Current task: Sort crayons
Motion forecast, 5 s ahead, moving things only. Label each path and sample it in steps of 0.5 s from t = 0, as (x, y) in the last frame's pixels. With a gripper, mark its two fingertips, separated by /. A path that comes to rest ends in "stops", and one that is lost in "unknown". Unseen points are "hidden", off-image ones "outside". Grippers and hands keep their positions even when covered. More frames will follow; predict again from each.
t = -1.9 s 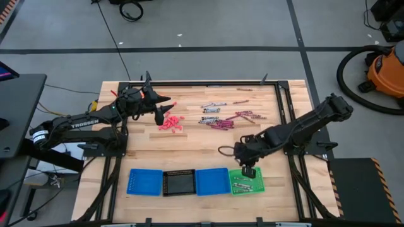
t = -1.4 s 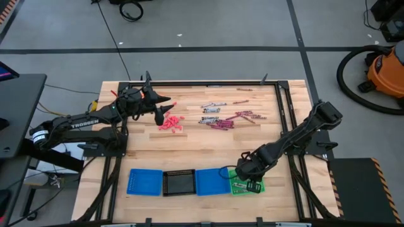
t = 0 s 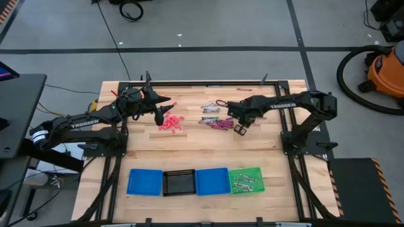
brown crayon: (247, 119) (248, 119) (248, 120) (248, 120) hidden (215, 161) hidden (211, 189) stops
robot's right gripper: (244, 123)/(246, 120) (245, 118)/(247, 116) (247, 122)/(248, 120) (246, 122)/(247, 122) (228, 133)/(228, 133) (213, 162)/(213, 162) (210, 177)/(210, 176) (211, 174)/(211, 171) (222, 143)/(223, 140) (250, 128)/(250, 125) (258, 118)/(258, 116)

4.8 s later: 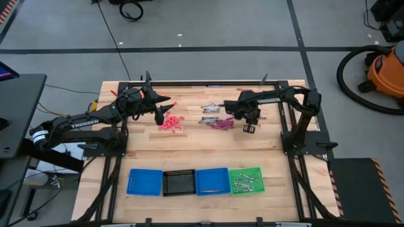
brown crayon: (258, 117) (259, 119) (259, 120) (259, 120) hidden hidden hidden hidden (213, 182) (214, 186) (215, 188)
robot's right gripper: (256, 121)/(257, 119) (262, 119)/(262, 117) (261, 121)/(261, 120) (261, 122)/(261, 122) (247, 129)/(247, 129) (225, 148)/(225, 148) (217, 169)/(217, 169) (218, 178)/(218, 177) (219, 175)/(219, 172) (219, 150)/(219, 147) (226, 133)/(226, 130)

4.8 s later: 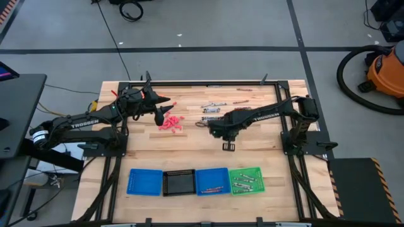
magenta crayon: hidden hidden hidden hidden hidden (214, 129) (209, 128) (206, 129) (202, 129) (198, 136) (192, 153)
robot's left gripper: (171, 99)/(174, 106) (171, 99)/(174, 106) (171, 99)/(174, 106) (177, 115)/(176, 124) (184, 121)/(184, 129) (186, 121)/(186, 128) (191, 123)/(191, 131) (196, 125)/(196, 133) (197, 125)/(197, 131) (196, 130)/(196, 131) (184, 152)/(183, 154)
robot's right gripper: (227, 137)/(228, 134) (221, 131)/(222, 128) (223, 131)/(224, 129) (223, 132)/(223, 132) (219, 129)/(219, 129) (217, 128)/(217, 128) (211, 127)/(211, 127) (205, 127)/(205, 127) (204, 129)/(204, 129) (204, 129)/(204, 128) (213, 130)/(214, 127)

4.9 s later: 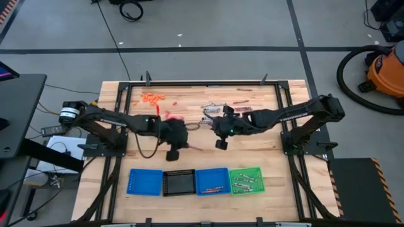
magenta crayon: (195, 148) (179, 172) (180, 175) (179, 177) stops
magenta crayon: hidden hidden hidden hidden (225, 127) (225, 127) (225, 127) (226, 127) (225, 127) (217, 130) (206, 136)
magenta crayon: (215, 125) (215, 125) (215, 125) (215, 125) (215, 125) (215, 125) (215, 125) (214, 128) (209, 132) (203, 136) (200, 137)
robot's left gripper: (188, 147)/(187, 148) (174, 168)/(173, 170) (175, 172)/(175, 174) (176, 174)/(175, 178) (180, 168)/(179, 176) (185, 152)/(184, 159) (185, 149)/(185, 156) (185, 149)/(185, 156) (186, 149)/(185, 156) (188, 142)/(188, 148) (192, 139)/(192, 146)
robot's right gripper: (211, 129)/(212, 126) (218, 132)/(218, 129) (217, 133)/(218, 130) (222, 134)/(223, 131) (222, 130)/(223, 127) (229, 126)/(230, 124) (226, 128)/(227, 125) (229, 129)/(230, 128) (228, 127)/(228, 127) (218, 129)/(218, 129) (206, 136)/(206, 136)

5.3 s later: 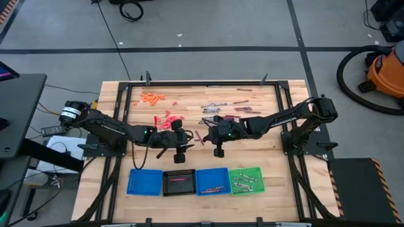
magenta crayon: (202, 140) (200, 141) (199, 139) (189, 159) (179, 174) (176, 177) stops
magenta crayon: (199, 137) (203, 136) (205, 135) (208, 133) (211, 132) hidden hidden hidden hidden (216, 129) hidden
robot's left gripper: (194, 138)/(195, 145) (198, 137)/(198, 143) (198, 138)/(198, 139) (187, 155)/(187, 156) (178, 171)/(177, 173) (175, 175)/(175, 177) (180, 177)/(180, 179) (179, 177)/(179, 179) (180, 173)/(179, 181) (181, 163)/(181, 171) (179, 154)/(179, 162)
robot's right gripper: (204, 139)/(204, 139) (202, 140)/(202, 139) (200, 139)/(200, 138) (206, 138)/(207, 136) (211, 132)/(212, 129) (210, 132)/(211, 129) (210, 134)/(211, 130) (210, 135)/(212, 131) (216, 131)/(217, 128) stops

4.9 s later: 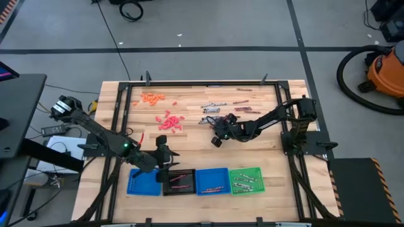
magenta crayon: hidden hidden (218, 131) (213, 137) (209, 140) (208, 141) (208, 141) (207, 141) (206, 140) (198, 147) (183, 166)
robot's left gripper: (179, 155)/(180, 163) (179, 154)/(179, 161) (178, 153)/(178, 160) (180, 146)/(180, 153) (188, 143)/(190, 150) (198, 137)/(200, 146) (202, 137)/(204, 145) (203, 138)/(204, 143) (204, 140)/(204, 141) (196, 143)/(196, 145) (177, 168)/(177, 169)
robot's right gripper: (214, 129)/(216, 126) (215, 131)/(216, 130) (215, 131)/(215, 130) (210, 136)/(210, 135) (207, 139)/(207, 138) (205, 141)/(205, 140) (205, 141)/(205, 140) (205, 140)/(205, 139) (205, 139)/(205, 138) (211, 129)/(212, 128) (217, 127)/(217, 126)

